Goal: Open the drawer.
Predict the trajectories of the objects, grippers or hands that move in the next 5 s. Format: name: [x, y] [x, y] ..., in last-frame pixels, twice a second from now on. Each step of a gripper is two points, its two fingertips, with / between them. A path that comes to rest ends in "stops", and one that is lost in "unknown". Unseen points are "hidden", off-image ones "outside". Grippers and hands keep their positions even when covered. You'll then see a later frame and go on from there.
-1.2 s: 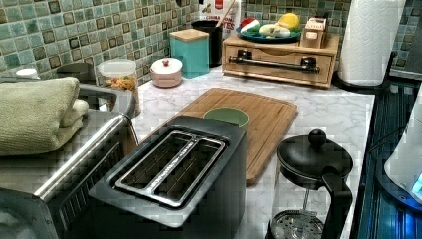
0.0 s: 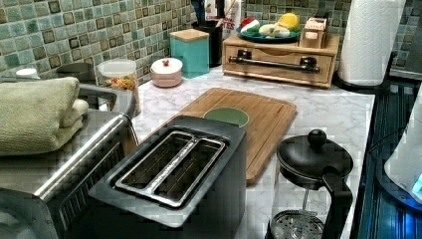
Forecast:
wooden drawer with black handle: [280, 59] [280, 59] [280, 59] [280, 59] [280, 59] [280, 59] [280, 59] [280, 59] [280, 59] [279, 60] [274, 67]
black robot gripper: [200, 24]/[220, 18] [227, 25]/[239, 18] [249, 33]/[256, 22] [253, 43]/[259, 30] [254, 51]/[260, 37] [257, 59]/[263, 44] [261, 67]/[266, 51] [261, 75]/[266, 58] [259, 83]/[265, 65] [260, 88]/[266, 70] [251, 97]/[258, 77]

